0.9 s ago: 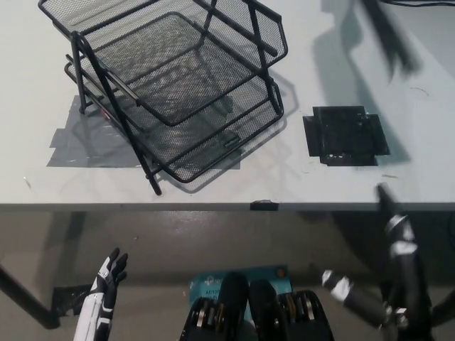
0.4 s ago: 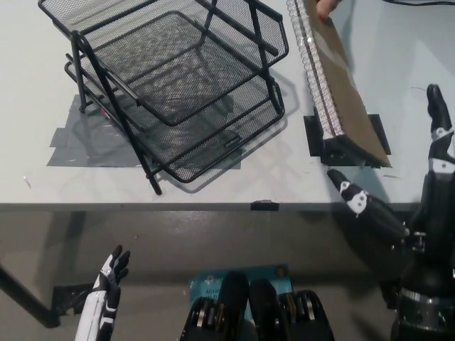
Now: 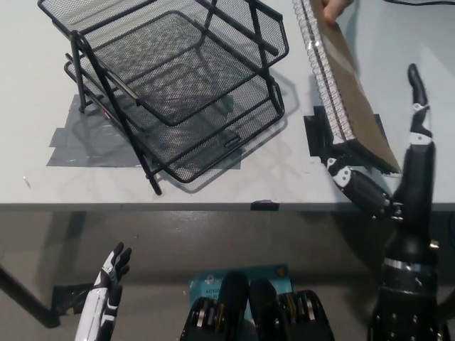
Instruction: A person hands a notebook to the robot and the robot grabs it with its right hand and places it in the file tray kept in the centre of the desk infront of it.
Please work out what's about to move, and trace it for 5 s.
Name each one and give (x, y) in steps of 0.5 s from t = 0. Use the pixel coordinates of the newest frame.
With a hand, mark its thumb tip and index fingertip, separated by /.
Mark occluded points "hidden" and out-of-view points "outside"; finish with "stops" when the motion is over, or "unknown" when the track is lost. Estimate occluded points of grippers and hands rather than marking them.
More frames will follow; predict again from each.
brown spiral notebook: (341, 74) (333, 77) (330, 66) (325, 57) (354, 44) (419, 20) (299, 46) (252, 53) (236, 60) (227, 52) (226, 45)
left robot hand: (118, 286)/(122, 243) (121, 280)/(124, 237) (122, 278)/(125, 234) (122, 274)/(125, 231) (122, 272)/(125, 229) (124, 273)/(127, 230) (127, 281)/(131, 237) (128, 280)/(133, 236) (131, 278)/(135, 233) (136, 279)/(140, 233) (139, 279)/(144, 234)
right robot hand: (321, 153)/(412, 65) (296, 147)/(363, 63) (325, 129)/(357, 74) (337, 105)/(363, 97) (363, 76)/(400, 87) (416, 53)/(446, 54) (334, 96)/(344, 74) (290, 86)/(293, 69) (268, 86)/(268, 71) (257, 74)/(255, 58) (251, 69)/(247, 53)
person's hand: (329, 23)/(313, 11) (333, 33)/(316, 18) (322, 22)/(305, 12) (317, 25)/(298, 13) (326, 10)/(319, 35) outside outside outside outside outside outside

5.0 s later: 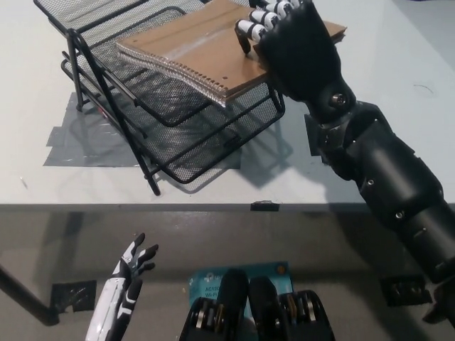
brown spiral notebook: (226, 45) (213, 40) (183, 18) (182, 29) (176, 38) (175, 45) (181, 48) (185, 51) (188, 53) (191, 53) (183, 55)
left robot hand: (139, 279)/(144, 234) (141, 278)/(156, 240) (146, 276)/(167, 247) (149, 272)/(171, 244) (150, 271)/(171, 245) (151, 271)/(172, 247) (155, 272)/(174, 251) (160, 268)/(175, 248) (158, 262)/(174, 241) (154, 254)/(175, 233) (154, 254)/(162, 220)
right robot hand: (251, 69)/(247, 53) (236, 63)/(232, 48) (203, 37)/(191, 10) (201, 54)/(194, 37) (196, 65)/(191, 53) (190, 78)/(158, 31) (215, 80)/(196, 15) (243, 78)/(242, 4) (280, 85)/(279, 0) (356, 105)/(352, 10) (390, 263)/(384, 161)

